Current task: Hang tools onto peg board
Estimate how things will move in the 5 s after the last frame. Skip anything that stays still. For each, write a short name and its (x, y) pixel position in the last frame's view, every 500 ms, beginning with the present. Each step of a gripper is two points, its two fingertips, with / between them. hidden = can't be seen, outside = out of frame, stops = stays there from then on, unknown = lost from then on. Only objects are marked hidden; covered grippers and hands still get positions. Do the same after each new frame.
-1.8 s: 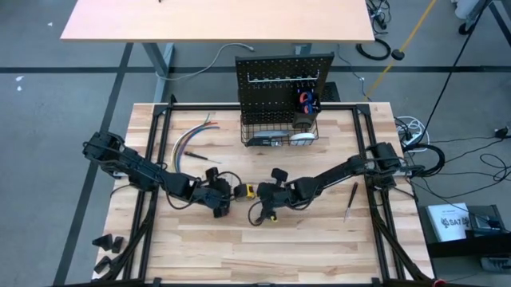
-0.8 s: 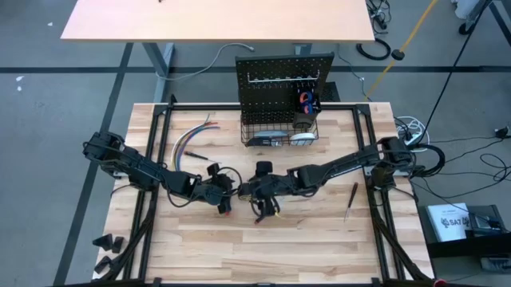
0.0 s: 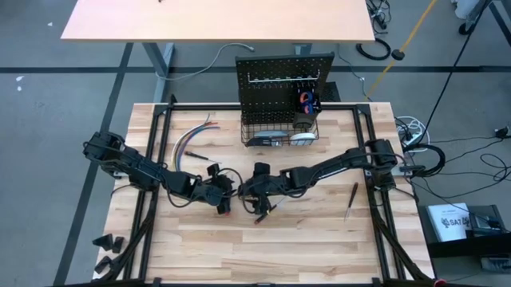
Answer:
yellow and black tape measure: (248, 192) (250, 187) (252, 181) (253, 172) (255, 150) (256, 147) stops
robot's left gripper: (235, 182)/(236, 190) (234, 182)/(236, 190) (234, 181)/(236, 189) (229, 179)/(232, 187) (229, 179)/(232, 186) (229, 178)/(232, 186) (229, 178)/(232, 186) (229, 178)/(232, 186) (229, 180)/(232, 187) (235, 190)/(237, 198) (234, 197)/(236, 206)
robot's right gripper: (245, 199)/(246, 182) (245, 197)/(246, 184) (246, 195)/(247, 183) (251, 175)/(251, 163) (252, 153)/(253, 141) (254, 148)/(256, 137) (254, 152)/(255, 141) (256, 155)/(259, 137) (262, 163)/(266, 144) (296, 222)/(298, 202) (335, 233)/(336, 211)

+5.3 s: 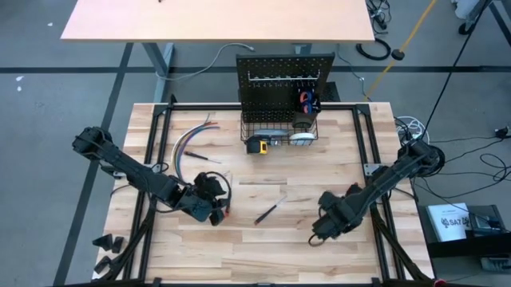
black and red screwdriver: (350, 202) (350, 202) (350, 202) hidden hidden hidden (299, 114) (299, 94) (275, 149) (260, 186) (256, 190)
robot's left gripper: (227, 193)/(230, 200) (227, 194)/(230, 202) (227, 194)/(230, 201) (227, 193)/(230, 201) (227, 194)/(230, 201) (238, 196)/(239, 205) (240, 196)/(241, 205) (240, 191)/(241, 200) (251, 194)/(251, 204) (258, 198)/(258, 208) (259, 195)/(259, 206)
robot's right gripper: (338, 221)/(350, 203) (341, 204)/(359, 196) (340, 198)/(355, 194) (342, 203)/(348, 201) (327, 205)/(328, 205) (292, 177)/(293, 177) (305, 115)/(305, 115) (299, 98)/(299, 98) (268, 152)/(268, 151) (259, 192)/(259, 192) (255, 195)/(255, 194)

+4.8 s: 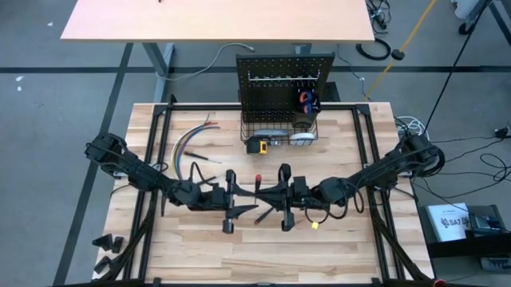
black and red screwdriver: (256, 190) (255, 191) (253, 194) (252, 194) (251, 191) (251, 191) (253, 187) (271, 156) (296, 108) (298, 92) (299, 82)
robot's left gripper: (259, 196)/(259, 206) (259, 199)/(259, 202) (258, 199)/(258, 200) (254, 195)/(254, 195) (254, 192)/(254, 192) (254, 192)/(254, 192) (254, 192)/(254, 192) (246, 180)/(249, 190) (236, 171)/(241, 180) (236, 171)/(241, 180) (237, 167)/(241, 175)
robot's right gripper: (256, 194)/(256, 193) (255, 195)/(255, 195) (255, 203)/(256, 194) (273, 187)/(275, 168) (257, 191)/(260, 171) (250, 190)/(253, 173) (252, 183)/(252, 179) (267, 158)/(268, 155) (295, 94)/(297, 93) (298, 73)/(301, 72) (301, 66)/(303, 65)

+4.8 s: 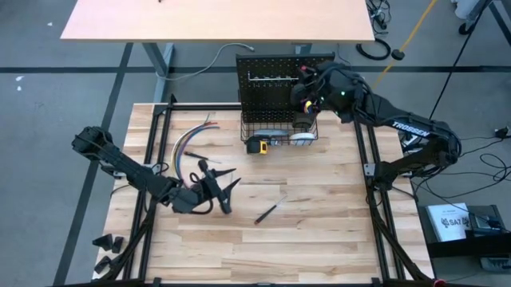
robot's left gripper: (236, 169)/(241, 178) (237, 166)/(241, 175) (237, 166)/(241, 175) (237, 166)/(241, 175) (236, 166)/(241, 175) (248, 203)/(246, 212) (247, 203)/(246, 212) (239, 185)/(240, 194) (232, 174)/(233, 184) (227, 176)/(229, 184) (227, 177)/(229, 186)
robot's right gripper: (299, 69)/(301, 68) (302, 66)/(304, 65) (298, 68)/(300, 67) (295, 70)/(304, 66) (300, 70)/(313, 64) (274, 151)/(275, 138) (274, 215)/(271, 202) (259, 229)/(254, 218) (257, 226)/(253, 215) (257, 223)/(254, 216) (254, 220)/(253, 219)

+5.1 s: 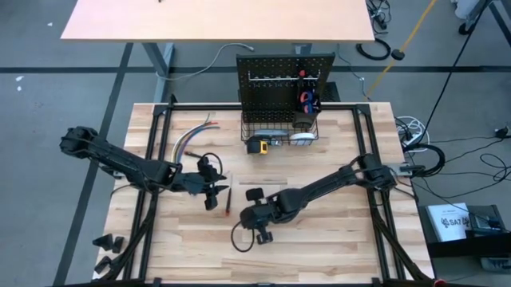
black and red screwdriver: hidden hidden (249, 200) (246, 198) (243, 196) (244, 196) (245, 196) (245, 196) (248, 189) (258, 168) (268, 147)
robot's left gripper: (227, 178)/(229, 186) (238, 192)/(236, 203) (247, 198)/(245, 209) (251, 194)/(250, 204) (251, 197)/(251, 198) (250, 196)/(249, 196) (249, 194)/(249, 194) (249, 196)/(249, 197) (249, 197)/(249, 197) (249, 195)/(249, 197) (243, 174)/(244, 180)
robot's right gripper: (249, 221)/(248, 219) (235, 204)/(235, 202) (247, 196)/(247, 193) (240, 190)/(240, 188) (240, 189)/(240, 187) (238, 196)/(238, 187) (239, 194)/(240, 186) (243, 194)/(243, 187) (242, 197)/(242, 185) (242, 192)/(242, 190) (258, 155)/(259, 153)

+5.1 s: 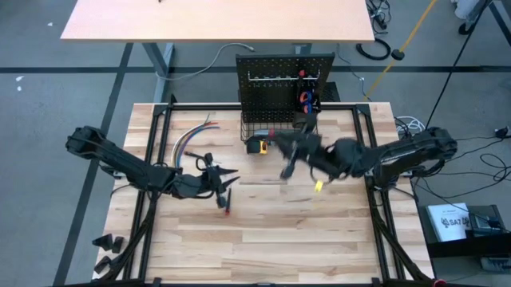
black and red screwdriver: (270, 143) (285, 109) (294, 88) (292, 85) (289, 84) stops
robot's left gripper: (239, 171)/(241, 177) (236, 170)/(237, 176) (236, 170)/(237, 176) (236, 170)/(237, 176) (235, 170)/(237, 176) (235, 170)/(237, 176) (235, 170)/(237, 176) (235, 176)/(236, 182) (224, 183)/(226, 187) (225, 186)/(228, 189) (231, 186)/(234, 190)
robot's right gripper: (267, 136)/(268, 134) (291, 85)/(293, 84) (295, 77)/(297, 76) (291, 77)/(293, 76) (285, 68)/(287, 68) (286, 70)/(289, 69) (281, 72)/(296, 66) (284, 83)/(299, 75) (267, 185)/(270, 171) (257, 191)/(261, 177) (254, 193)/(258, 180)

